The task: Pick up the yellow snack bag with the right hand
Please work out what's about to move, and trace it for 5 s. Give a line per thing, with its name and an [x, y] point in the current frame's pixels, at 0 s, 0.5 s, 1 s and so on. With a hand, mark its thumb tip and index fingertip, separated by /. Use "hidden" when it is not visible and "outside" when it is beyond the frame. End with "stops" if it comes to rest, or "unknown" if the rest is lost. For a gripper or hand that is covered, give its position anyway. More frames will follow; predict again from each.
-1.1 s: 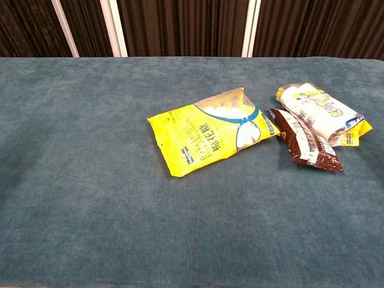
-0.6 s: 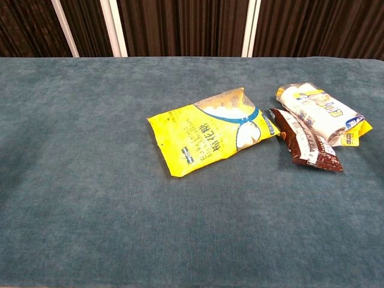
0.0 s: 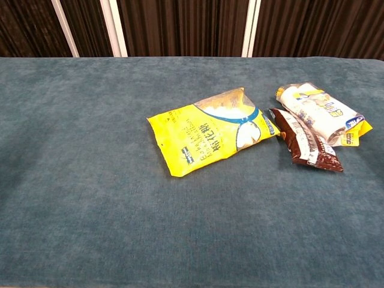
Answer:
yellow snack bag: [211, 131] [211, 131] [211, 131] [211, 131] [211, 131] [211, 131] [210, 132] [207, 134] [201, 136] [202, 128] [233, 67]
right robot hand: outside outside [317, 94]/[271, 25] [282, 112]/[234, 50] [243, 134]/[193, 83] [238, 141]/[191, 95] [237, 144]/[191, 101] [229, 147]/[186, 104] [220, 149]/[182, 109] [214, 134]/[188, 96] [246, 80]/[234, 24]

